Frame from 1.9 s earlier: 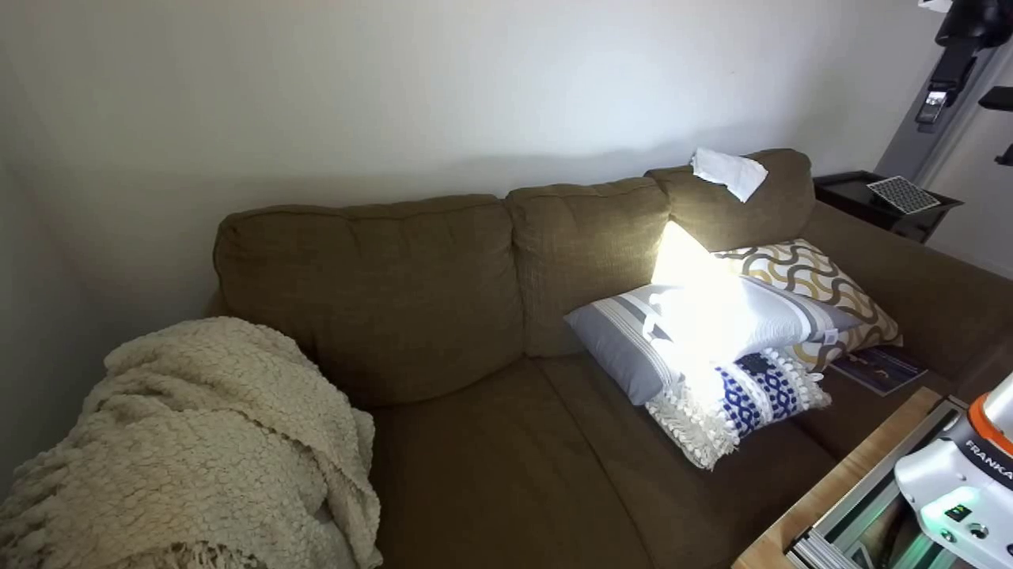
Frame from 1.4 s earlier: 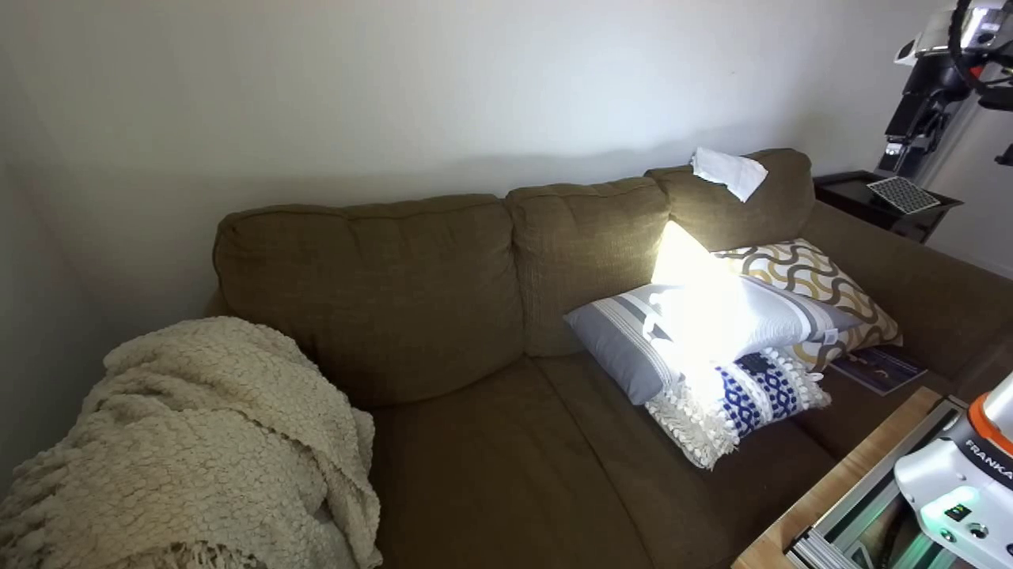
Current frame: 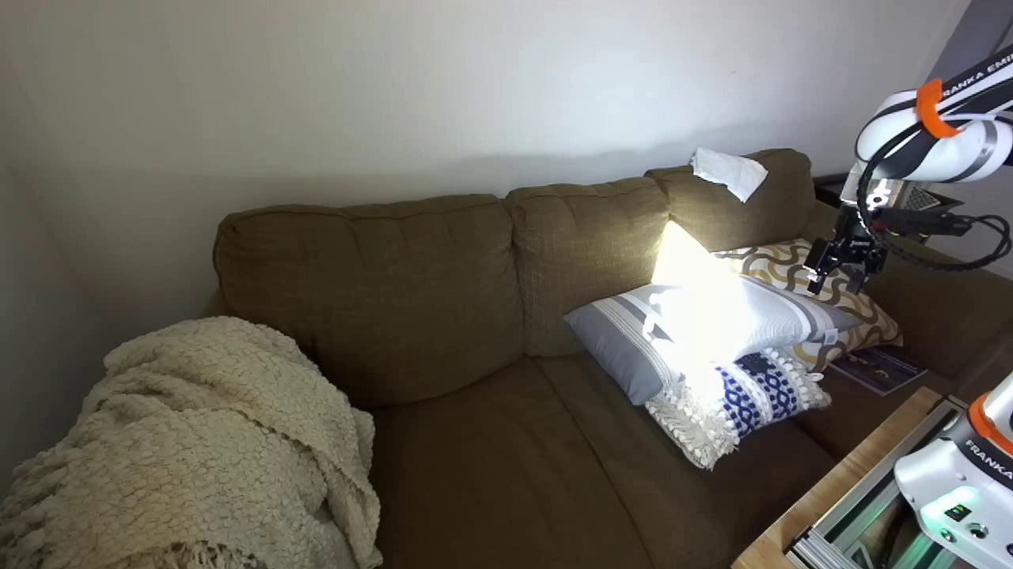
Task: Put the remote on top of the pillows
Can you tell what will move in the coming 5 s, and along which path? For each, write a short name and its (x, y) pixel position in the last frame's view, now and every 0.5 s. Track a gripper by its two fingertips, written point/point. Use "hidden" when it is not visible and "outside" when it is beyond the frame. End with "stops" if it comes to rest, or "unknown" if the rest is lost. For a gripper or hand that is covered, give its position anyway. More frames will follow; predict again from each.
gripper: (849, 293)/(814, 293) (845, 295)/(810, 296) (839, 298)/(805, 301) (817, 309)/(785, 317) (795, 326)/(764, 333) (788, 352)/(756, 358) (793, 365)/(762, 373) (792, 370)/(761, 377) (792, 363)/(760, 371) (779, 362)/(749, 372) (771, 362)/(741, 371)

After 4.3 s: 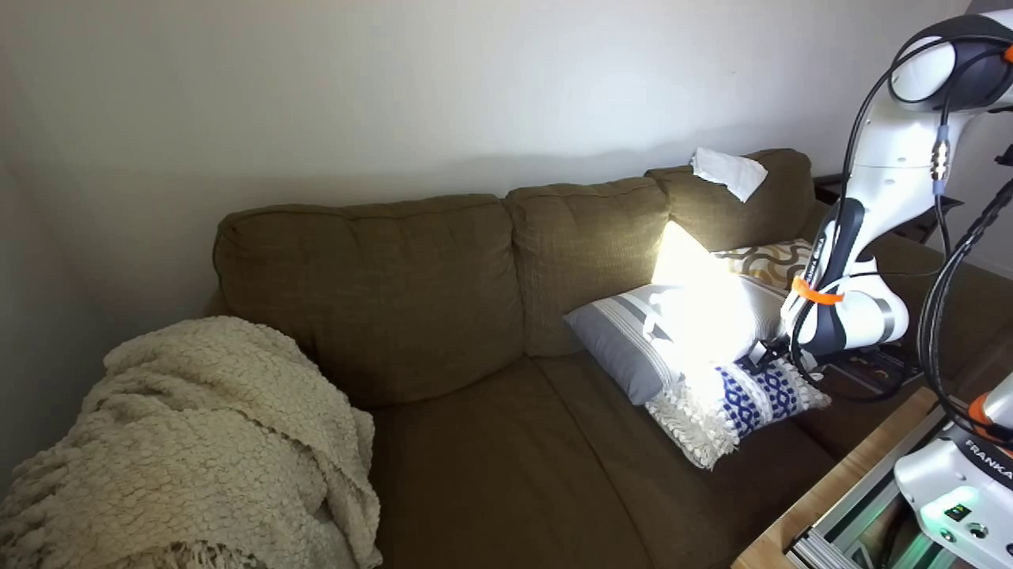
black remote control: (747, 359) (747, 359) (747, 359) (746, 359) (745, 359) (747, 358) (751, 358) (757, 359) (765, 360) (773, 360) (782, 358)
gripper: (786, 362)/(755, 371) (774, 361)/(744, 370) (766, 361)/(736, 371) (758, 361)/(733, 369) (752, 363)/(736, 368) (753, 363)/(735, 365) (759, 367)/(740, 367) (770, 369)/(749, 366) (775, 373)/(753, 369) (779, 375)/(756, 369) (787, 377)/(763, 370)

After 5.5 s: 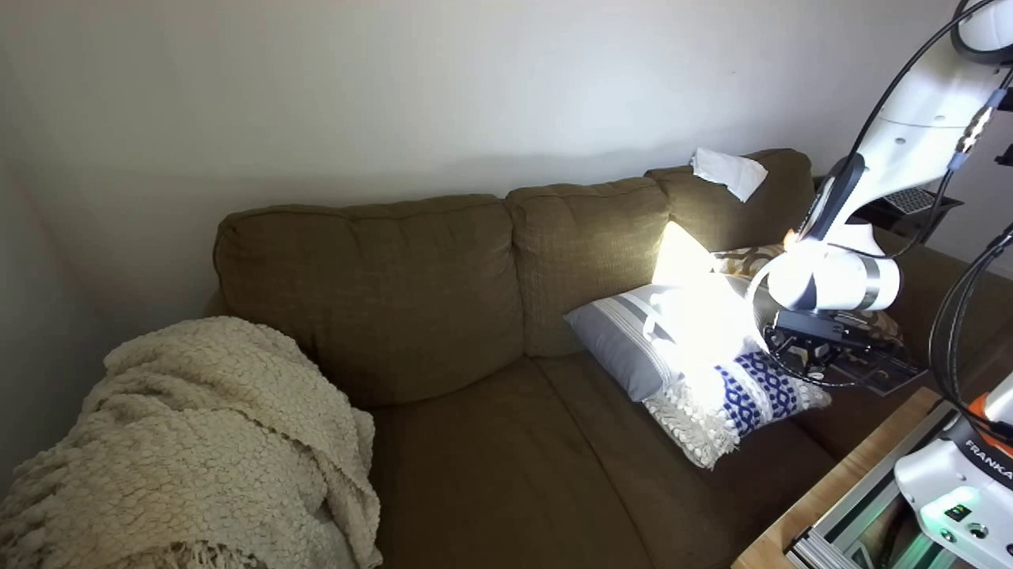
black remote control: (793, 356) (801, 352) (809, 348) (814, 337) (816, 323) (808, 305) (779, 287) (762, 284) (763, 284) (760, 282) (761, 293)
gripper: (800, 375)/(775, 368) (814, 381)/(788, 375) (825, 374)/(798, 370) (844, 362)/(816, 362) (873, 341)/(844, 348) (850, 307)/(824, 317) (808, 293)/(787, 302) (794, 295)/(777, 303) (794, 296)/(778, 304) (784, 294)/(769, 300) (776, 302)/(761, 308)

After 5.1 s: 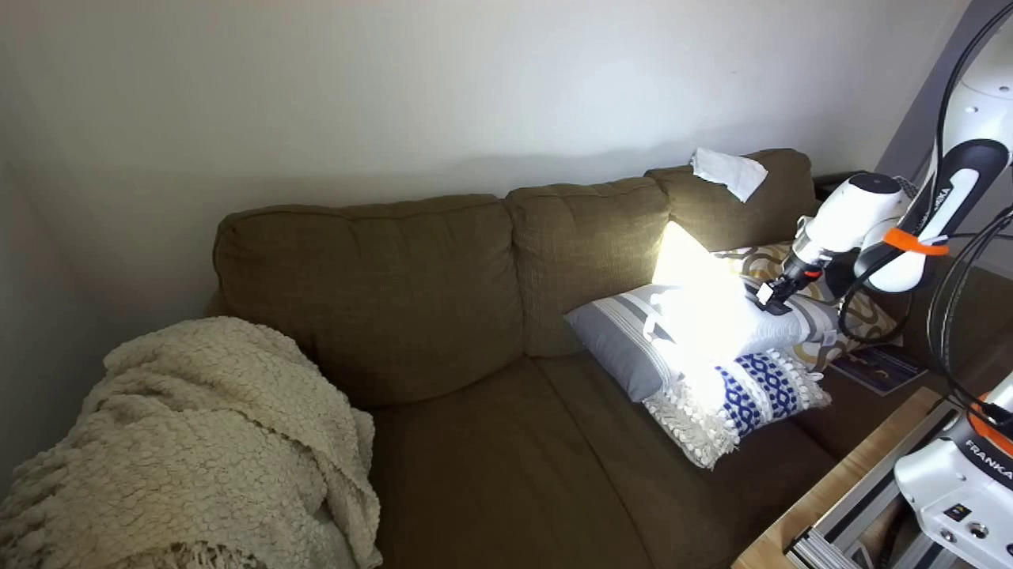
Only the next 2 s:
gripper: (776, 301)/(760, 308) (784, 285)/(757, 296) (800, 265)/(767, 271) (787, 253)/(751, 252) (791, 229)/(753, 221)

